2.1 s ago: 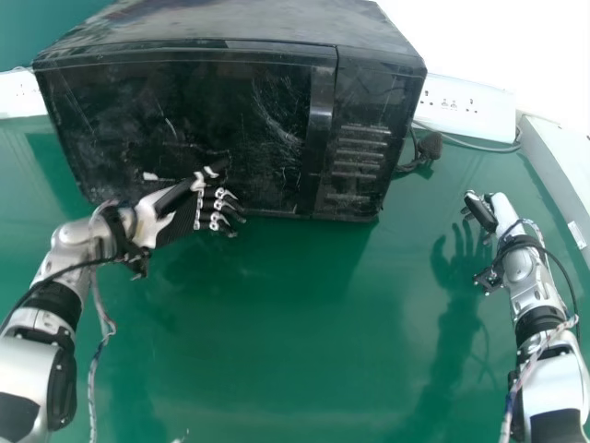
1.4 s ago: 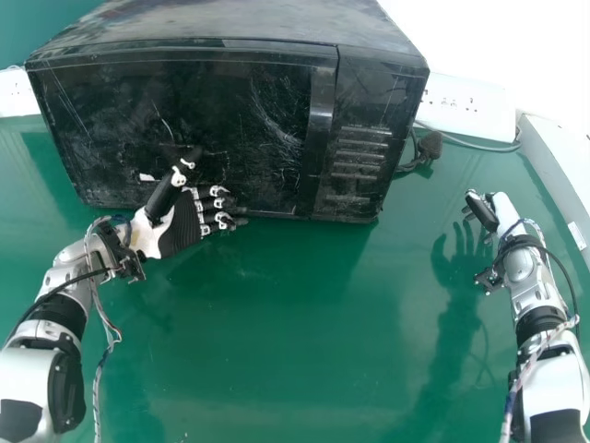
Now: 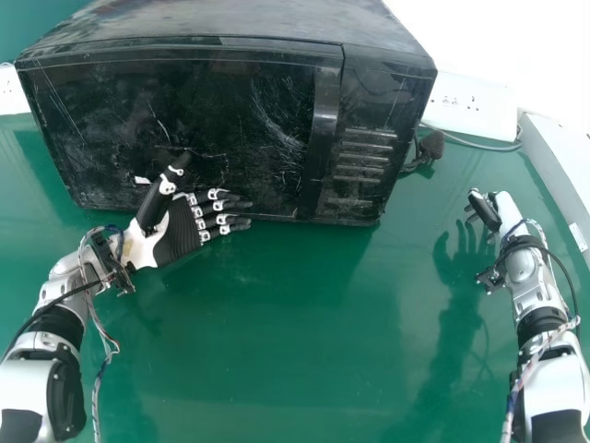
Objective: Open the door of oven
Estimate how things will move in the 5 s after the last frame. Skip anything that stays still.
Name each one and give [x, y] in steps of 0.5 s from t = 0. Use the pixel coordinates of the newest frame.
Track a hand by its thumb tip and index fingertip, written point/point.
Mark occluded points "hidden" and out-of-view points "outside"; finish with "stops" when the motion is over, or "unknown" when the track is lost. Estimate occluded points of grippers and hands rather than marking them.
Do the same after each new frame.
left robot hand: [189, 153]/[241, 197] [194, 147]/[254, 181] [197, 143]/[268, 169] [193, 141]/[279, 165] [187, 140]/[286, 161] [186, 139]/[290, 158] [203, 146]/[285, 154] [221, 154]/[285, 156] [232, 153]/[286, 157] [244, 152]/[289, 159] [255, 153]/[299, 165]

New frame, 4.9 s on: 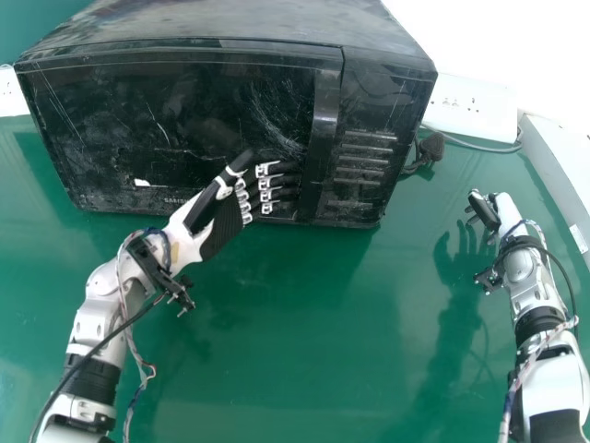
black microwave oven door: [185, 132] [185, 132] [185, 132] [185, 132] [185, 137] [185, 141] [184, 146] [184, 150] [184, 153] [184, 157] [184, 162]
left robot hand: [252, 152]/[298, 164] [268, 154]/[305, 168] [274, 156]/[309, 169] [278, 159]/[315, 168] [279, 166]/[317, 181] [279, 174]/[318, 193] [278, 181]/[320, 206] [272, 186]/[323, 220] [267, 192]/[326, 234] [260, 199]/[326, 246] [254, 208]/[323, 257]

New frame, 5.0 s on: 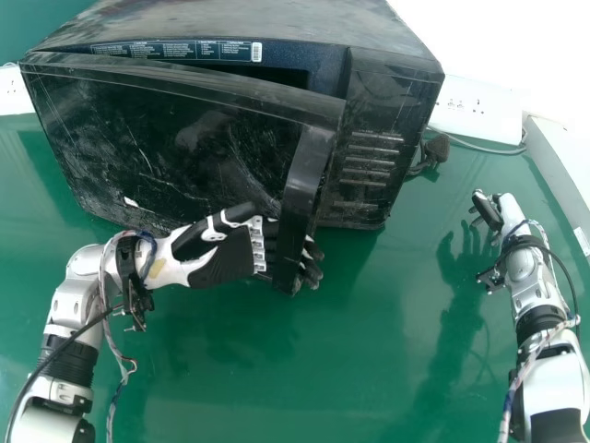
black microwave oven door: [184, 162] [182, 165] [177, 174] [174, 179] [167, 183] [160, 187] [154, 189] [148, 190] [141, 196] [130, 207] [115, 221]
left robot hand: [254, 208]/[323, 257] [253, 223]/[320, 269] [241, 255]/[301, 303] [233, 269]/[292, 317] [219, 281]/[277, 327] [203, 288]/[263, 335] [188, 278]/[252, 339] [172, 269]/[242, 343] [127, 261]/[221, 338] [77, 273]/[189, 353] [20, 292]/[150, 362]
right robot hand: [476, 196]/[469, 210] [476, 196]/[469, 210] [475, 196]/[468, 210] [475, 196]/[468, 210] [471, 194]/[465, 209] [466, 192]/[460, 207] [463, 191]/[458, 205] [461, 190]/[455, 204] stops

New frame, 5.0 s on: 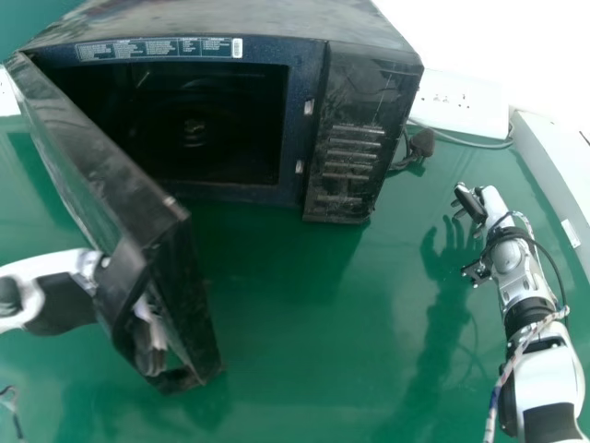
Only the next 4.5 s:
black microwave oven door: [115, 221] [96, 236] [75, 257] [57, 277] stops
left robot hand: [20, 292]/[150, 362] [6, 307]/[103, 371] outside outside outside outside outside outside outside outside

